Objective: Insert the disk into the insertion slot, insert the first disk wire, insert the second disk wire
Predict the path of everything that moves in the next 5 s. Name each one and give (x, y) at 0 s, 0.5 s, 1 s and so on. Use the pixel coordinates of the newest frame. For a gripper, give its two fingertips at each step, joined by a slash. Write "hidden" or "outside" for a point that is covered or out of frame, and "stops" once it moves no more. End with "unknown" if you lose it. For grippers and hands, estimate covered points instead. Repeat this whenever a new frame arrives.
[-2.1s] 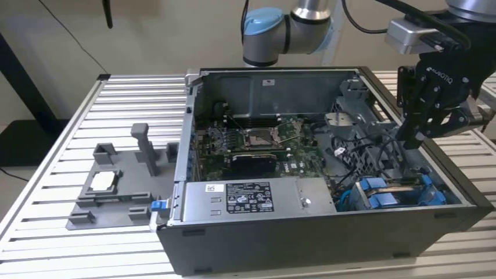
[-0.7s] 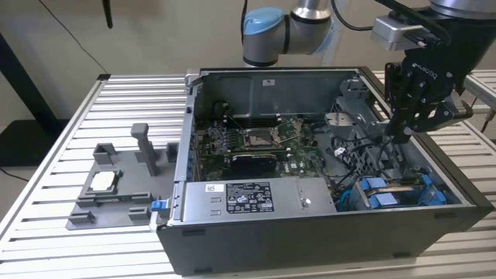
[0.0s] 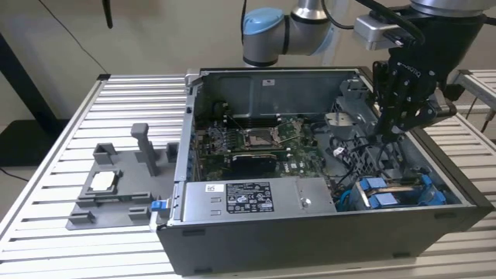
gripper: (380, 133)/(387, 141) (380, 131)/(386, 139) (375, 131)/(381, 138) (371, 131)/(377, 138) (369, 132)/(375, 139) (367, 133)/(374, 140) (365, 134)/(372, 141) (366, 134)/(372, 142) stops

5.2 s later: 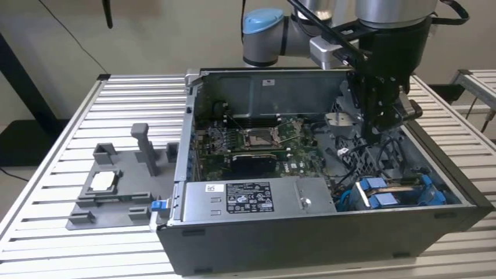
black disk cable with white label: (351, 150) (352, 150) (352, 150) (353, 150) (355, 150) (357, 151) (359, 151) (360, 151) (361, 151) stops
gripper: (368, 137)/(371, 141) (369, 138)/(371, 141) (370, 141)/(372, 144) (370, 143)/(373, 145) (374, 145)/(376, 147) (378, 148)/(381, 150) (384, 152)/(386, 155) (382, 151)/(384, 153) (382, 151)/(384, 153) (388, 159)/(390, 162) (393, 167)/(395, 170)

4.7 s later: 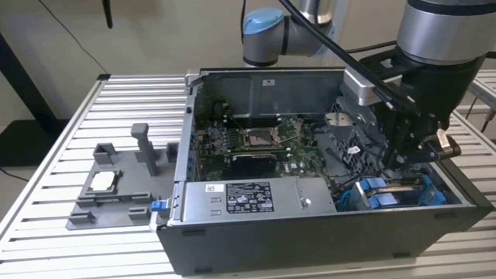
gripper: (391, 163)/(393, 166) (392, 165)/(394, 168) (388, 157)/(390, 160) (388, 159)/(390, 162) (392, 161)/(393, 164) (396, 164)/(398, 167) (397, 167)/(399, 170) stops

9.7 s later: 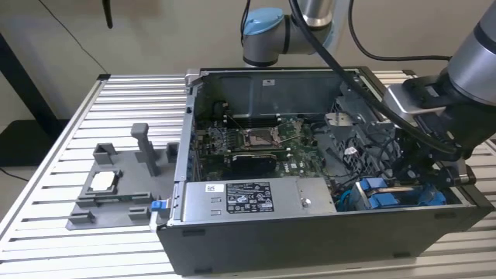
gripper: (397, 169)/(402, 177) (396, 169)/(400, 177) (398, 168)/(400, 173) (403, 161)/(405, 164) (404, 153)/(408, 159) (402, 148)/(409, 160) (399, 141)/(406, 153) (385, 134)/(391, 145) (372, 130)/(377, 141) (369, 131)/(374, 142) (370, 134)/(376, 145)

